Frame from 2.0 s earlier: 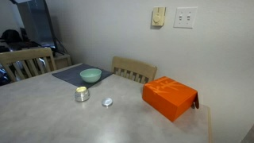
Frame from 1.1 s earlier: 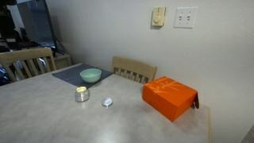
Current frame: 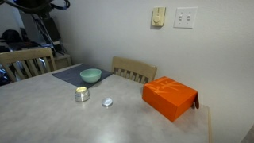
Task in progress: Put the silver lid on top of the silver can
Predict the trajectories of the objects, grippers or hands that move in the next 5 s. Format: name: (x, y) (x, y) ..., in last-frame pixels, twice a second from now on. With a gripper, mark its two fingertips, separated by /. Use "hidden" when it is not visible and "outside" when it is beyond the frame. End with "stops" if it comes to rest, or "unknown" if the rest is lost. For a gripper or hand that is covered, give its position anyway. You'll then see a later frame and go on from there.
black robot gripper: (58, 50)/(49, 44) (74, 65)/(65, 57) (79, 66)/(70, 59) (86, 71)/(77, 62) (96, 80)/(87, 71) (104, 89)/(95, 79) (107, 93)/(99, 84) (108, 96)/(102, 86) (109, 99)/(103, 90) (110, 103)/(104, 94) (110, 106)/(105, 96)

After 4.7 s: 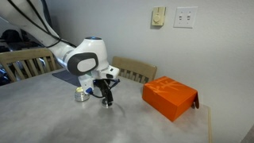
black robot gripper: (110, 105)/(104, 95) (110, 107)/(105, 97) (111, 107)/(106, 98) (111, 107)/(107, 100) (111, 105)/(108, 102) (109, 101)/(105, 98) (106, 90)/(100, 85) (107, 93)/(98, 86) (104, 101)/(96, 93) (102, 105)/(95, 97) (105, 106)/(98, 98)

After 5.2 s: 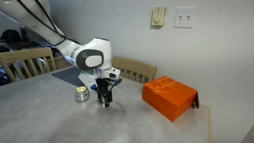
silver lid: (104, 101) (104, 104) (103, 100) (94, 88) (83, 83) (80, 87) (78, 89) (79, 89) (81, 88) stops
black robot gripper: (107, 106)/(100, 99) (107, 106)/(102, 101) (105, 102)/(100, 97) (97, 91)/(91, 87) (87, 85)/(80, 82) (83, 89)/(76, 87) (82, 91)/(74, 88) (82, 91)/(74, 89) (85, 90)/(76, 88) stops

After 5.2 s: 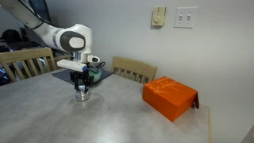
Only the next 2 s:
silver lid: (82, 89) (86, 89) stops
silver can: (83, 94) (87, 95) stops
black robot gripper: (86, 92)/(77, 88) (91, 91)/(81, 90) stops

